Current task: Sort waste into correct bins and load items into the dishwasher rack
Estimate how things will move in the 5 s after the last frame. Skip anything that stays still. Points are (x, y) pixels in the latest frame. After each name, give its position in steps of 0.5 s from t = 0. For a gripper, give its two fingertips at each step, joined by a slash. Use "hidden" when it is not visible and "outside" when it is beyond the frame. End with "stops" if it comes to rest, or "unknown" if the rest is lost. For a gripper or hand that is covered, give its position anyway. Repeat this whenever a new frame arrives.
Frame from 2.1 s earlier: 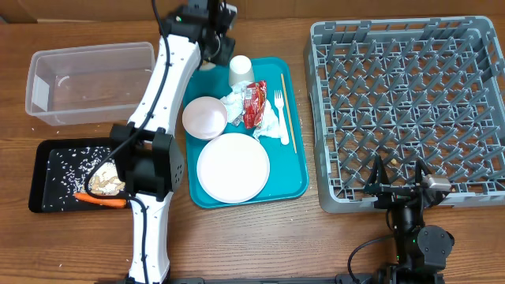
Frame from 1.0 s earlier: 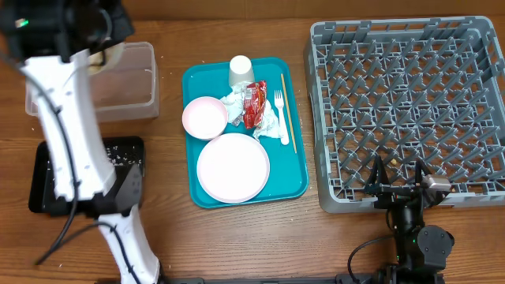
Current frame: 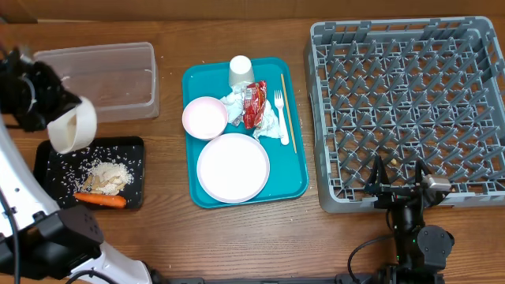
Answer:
white bowl: (73, 126) (92, 144) (107, 151) (101, 151) (103, 145) (115, 142) (126, 139) (148, 112) (177, 71) (195, 64) (204, 77)
robot's left gripper: (79, 103)/(79, 103) (95, 124)/(95, 124) (98, 136)/(98, 135) (89, 148)/(89, 148) (81, 140)/(80, 140) (82, 142)/(82, 142) (112, 144)/(112, 144) (154, 93)/(154, 93) (209, 46)/(209, 46) (207, 66)/(216, 67) (208, 60)/(229, 62)

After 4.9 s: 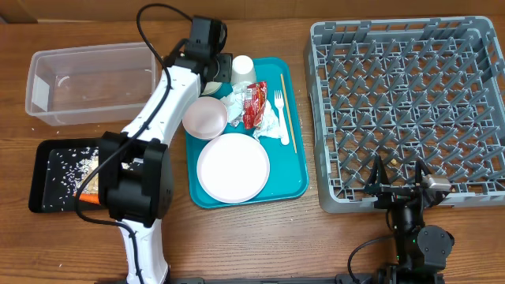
red wrapper: (253, 104) (253, 104) (253, 104) (253, 104) (258, 98) (244, 81) (180, 61) (116, 76) (111, 105) stops
crumpled white napkin: (267, 121) (268, 122) (268, 122) (269, 122) (272, 118) (276, 118) (279, 121) stops
robot's left gripper: (204, 64)/(225, 66) (254, 79)/(281, 84) (252, 100)/(277, 109) (254, 109)/(275, 116) (262, 114)/(262, 114) (275, 77)/(275, 77) (181, 45)/(181, 45) (89, 61)/(124, 37) (164, 51)/(199, 36) (265, 92)/(298, 97) (267, 117)/(294, 120)

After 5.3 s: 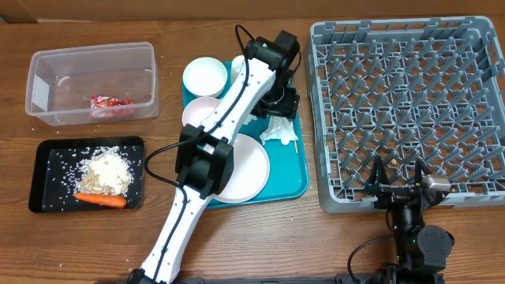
crumpled white napkin: (279, 121) (276, 122) (276, 113) (189, 66) (128, 85) (117, 92) stops
larger crumpled white napkin: (245, 104) (245, 104) (245, 104) (245, 104) (245, 104) (245, 104) (245, 104) (245, 106) (249, 104) (261, 79) (175, 58)
robot's left gripper: (266, 116)/(291, 119) (273, 128)/(277, 128) (280, 112)/(280, 112) (202, 56)/(202, 56) (105, 67)/(121, 50) (186, 59)/(204, 49) (260, 104)/(283, 108) (249, 107)/(270, 107) (259, 113)/(259, 113) (281, 79)/(281, 79) (154, 37)/(154, 37)

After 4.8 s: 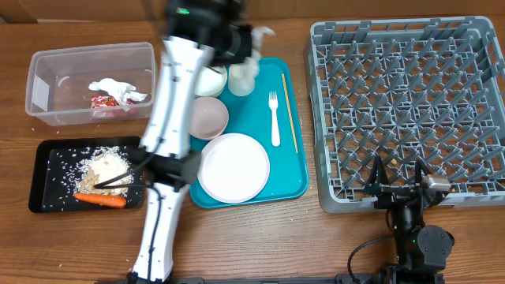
larger crumpled white napkin: (251, 55) (110, 65) (108, 93) stops
robot's left gripper: (241, 55)/(241, 55) (108, 50)/(117, 44) (111, 79)/(144, 57) (195, 60)/(235, 54) (132, 59)/(171, 43) (80, 70)/(110, 40) (73, 71)/(99, 38) stops
robot's right gripper: (377, 157)/(416, 161) (377, 157)/(416, 161) (377, 157)/(416, 161) (377, 157)/(416, 161) (378, 157)/(417, 160) (364, 159)/(404, 151) (380, 165)/(396, 149) (389, 125)/(416, 110) (355, 59)/(366, 61) (309, 58)/(324, 78) (280, 62)/(322, 72)

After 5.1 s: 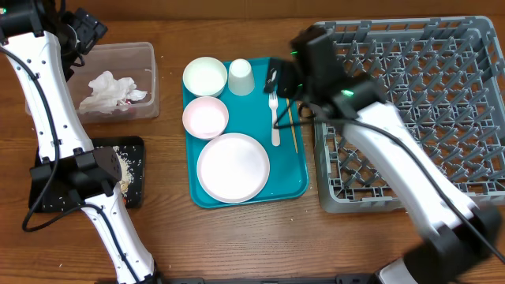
white plastic fork: (275, 118) (275, 118) (275, 118) (276, 116) (278, 112) (289, 90) (324, 48) (256, 97) (249, 98) stops
wooden chopstick: (289, 113) (289, 113) (289, 113) (289, 113) (289, 113) (289, 113) (289, 113) (285, 113) (280, 114) (278, 108) (278, 98)
robot's right gripper: (268, 80)/(308, 88) (259, 118)/(295, 117) (255, 127)/(289, 123) (261, 127)/(285, 123) (276, 124)/(280, 124) (275, 104)/(277, 104) (323, 59)/(326, 59) (319, 69)/(335, 69) (269, 81)/(286, 80) (272, 114)/(287, 113) (279, 125)/(283, 124)

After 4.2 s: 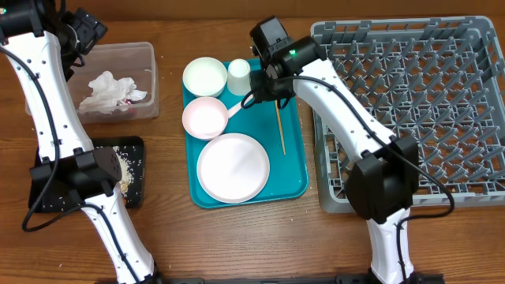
wooden chopstick: (279, 114) (278, 104) (277, 94) (311, 60) (328, 77) (327, 88) hidden (327, 89) (327, 89) (327, 89) hidden
large pale pink plate: (233, 168) (233, 168) (233, 168) (233, 168) (233, 168) (233, 168) (233, 168) (233, 168) (233, 168) (232, 168) (278, 115)
robot's right gripper: (259, 96)/(277, 94) (274, 120)/(286, 119) (280, 125)/(281, 125) (305, 72)/(305, 72) (333, 76)/(347, 77) (306, 59)/(334, 66) (245, 89)/(276, 87) (264, 132)/(289, 127) (251, 167)/(272, 160) (270, 168)/(270, 168) (318, 117)/(318, 117)

